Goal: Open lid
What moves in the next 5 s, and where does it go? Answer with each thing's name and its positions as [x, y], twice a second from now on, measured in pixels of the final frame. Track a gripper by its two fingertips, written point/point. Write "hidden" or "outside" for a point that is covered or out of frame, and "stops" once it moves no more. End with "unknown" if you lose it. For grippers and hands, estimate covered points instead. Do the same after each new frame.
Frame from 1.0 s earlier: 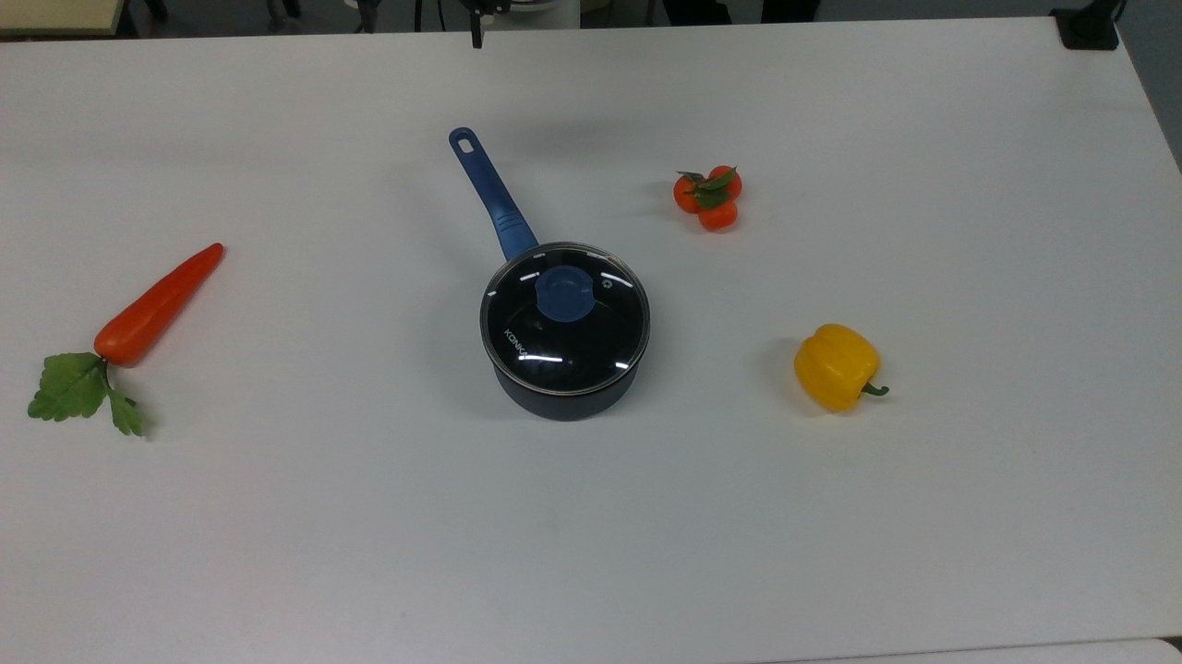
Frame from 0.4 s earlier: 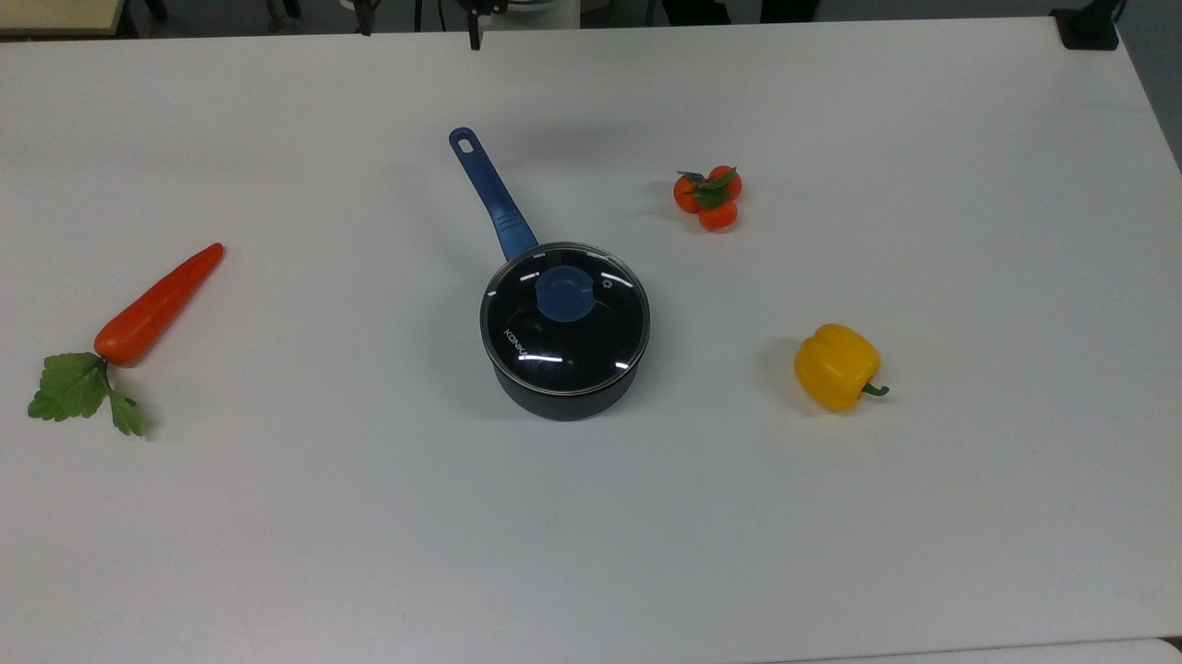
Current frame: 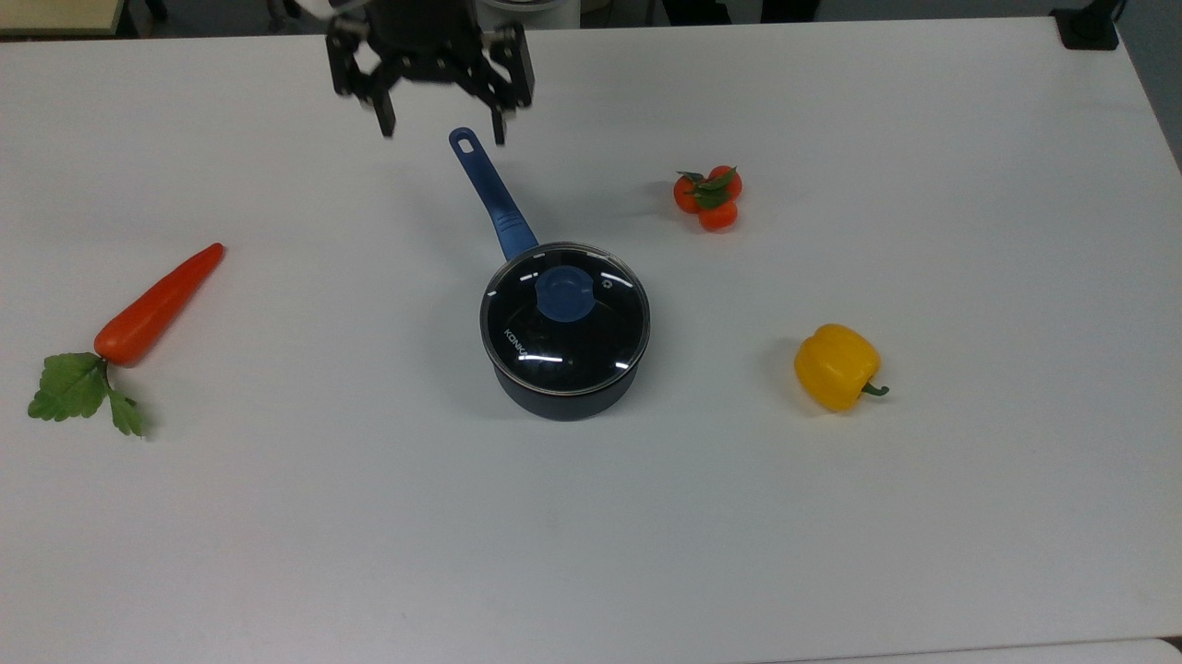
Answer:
gripper: [398, 138]/[499, 145] [499, 251]/[594, 243] [518, 289]/[608, 280] [521, 302]/[605, 294] [527, 304]/[600, 298] [530, 305]/[598, 299] [533, 305]/[600, 299] stops

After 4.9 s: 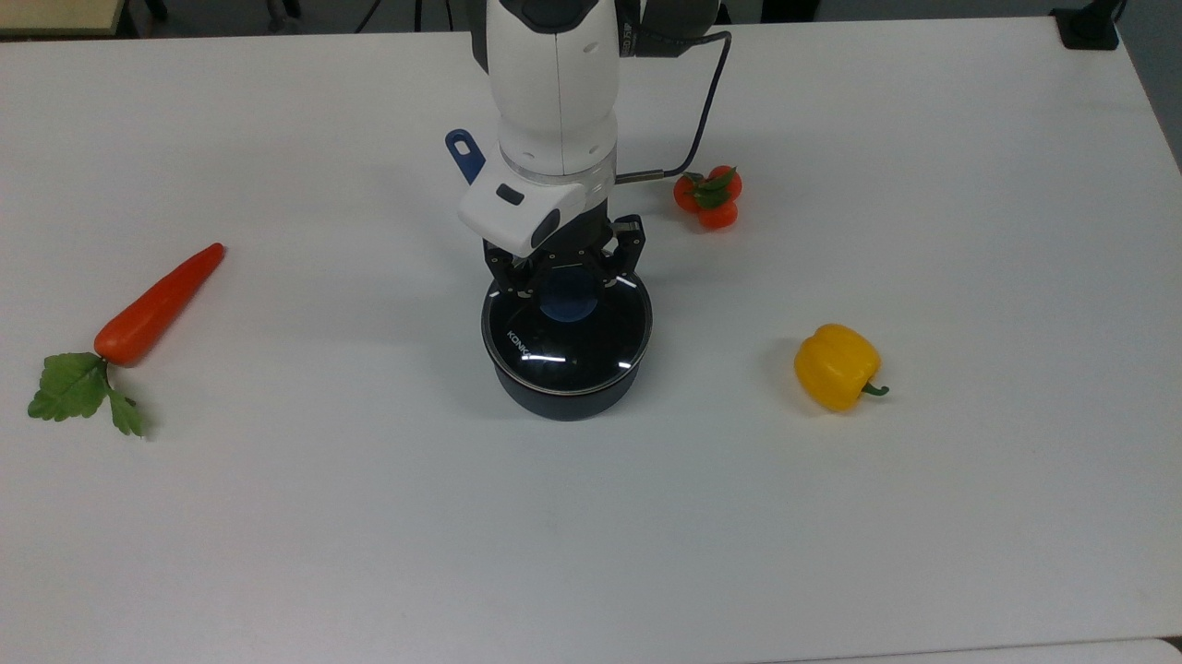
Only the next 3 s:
glass lid with blue knob: [567, 319] [551, 276] [415, 224] [357, 223] [362, 246] [368, 258] [369, 262]
gripper: [539, 306]/[596, 300] [527, 265]/[587, 259] [373, 203]/[433, 207] [306, 192]/[358, 200] [336, 227]/[385, 234] [338, 240]/[387, 246] [319, 233]/[396, 244]

